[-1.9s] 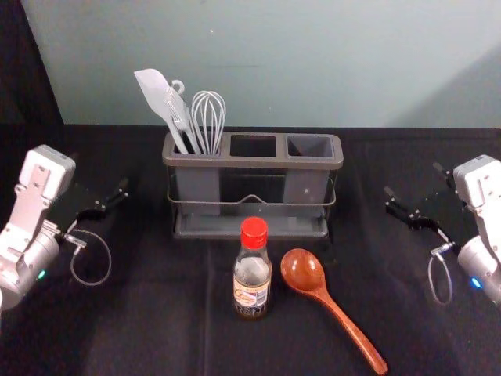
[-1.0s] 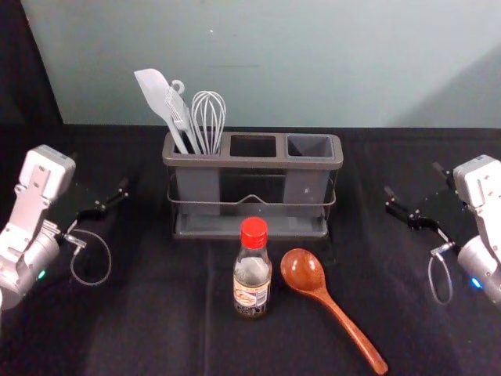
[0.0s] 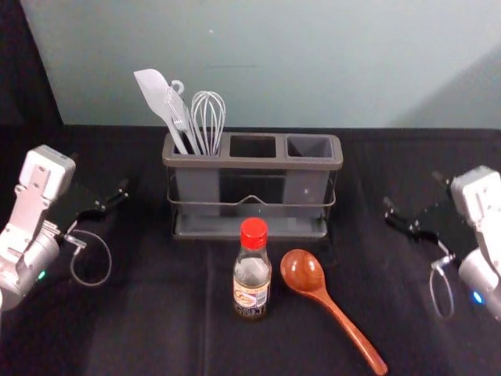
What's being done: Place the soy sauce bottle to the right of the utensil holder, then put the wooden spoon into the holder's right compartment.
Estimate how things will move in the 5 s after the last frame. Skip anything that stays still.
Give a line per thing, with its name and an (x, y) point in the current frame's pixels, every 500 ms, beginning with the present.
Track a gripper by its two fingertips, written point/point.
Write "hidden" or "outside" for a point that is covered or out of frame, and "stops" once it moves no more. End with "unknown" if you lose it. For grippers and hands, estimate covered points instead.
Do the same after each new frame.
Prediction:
soy sauce bottle with red cap: (252, 269) (252, 269) (252, 269) (252, 269) (252, 269) (252, 269) (252, 269) (271, 258) (335, 241) (382, 224) (382, 197)
robot's right gripper: (391, 201)/(436, 176) (366, 230)/(412, 199) (329, 253)/(374, 215) (294, 264)/(335, 222) (245, 252)/(284, 210) (231, 247)/(269, 207) (236, 240)/(258, 216) (251, 230)/(266, 214) (333, 204)/(350, 191) (385, 191)/(402, 180) (385, 156)/(402, 148)

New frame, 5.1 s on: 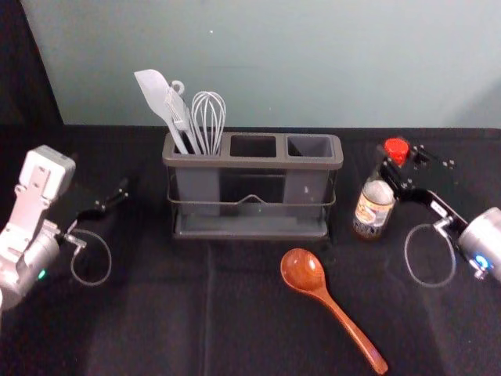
soy sauce bottle with red cap: (380, 191) (367, 187) (363, 190) stops
robot's right gripper: (382, 151)/(399, 144) (373, 148)/(389, 141) (368, 150)/(390, 142) (369, 138)/(415, 117) (315, 208)/(361, 181) (281, 262)/(324, 233) (283, 260)/(326, 232) (286, 270)/(327, 241) (285, 275)/(327, 250) (286, 283)/(327, 258) (286, 288)/(327, 263)

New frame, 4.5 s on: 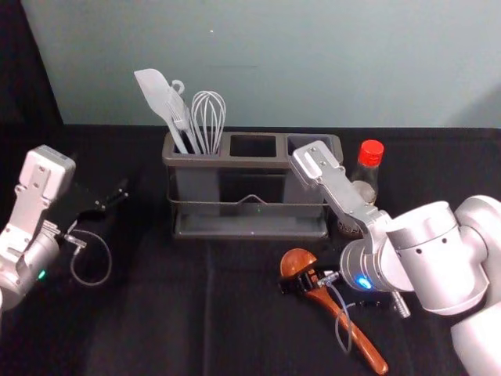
wooden spoon: (330, 305) (330, 305) (330, 305) (332, 301) (337, 291) (355, 248) (365, 183) (364, 160) (363, 155) (356, 143) (328, 92)
robot's right gripper: (286, 283)/(327, 258) (286, 288)/(327, 263) (283, 288)/(323, 263) (285, 286)/(319, 265) (294, 266)/(330, 244) (314, 221)/(355, 197) (327, 158)/(375, 131) (333, 133)/(385, 104) (332, 134)/(384, 104) (326, 121)/(376, 92) (290, 59)/(336, 26)

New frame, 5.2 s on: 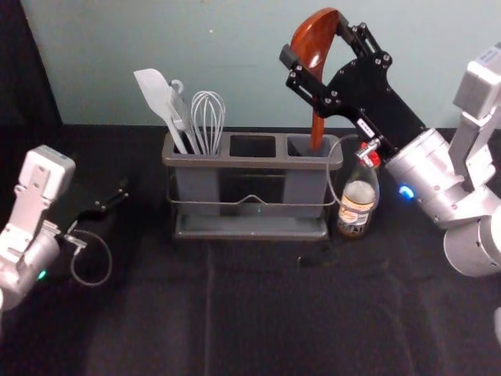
wooden spoon: (316, 72) (314, 97) (311, 122) (308, 141) (305, 153) (303, 160) stops
robot's right gripper: (290, 51)/(336, 21) (293, 64)/(336, 38) (295, 98)/(336, 75) (290, 119)/(329, 97) (289, 123)/(328, 101) (301, 101)/(350, 76) (376, 40)/(438, 12) (445, 63)/outside (426, 140)/(479, 125) (415, 168)/(465, 153) (416, 166)/(465, 151)

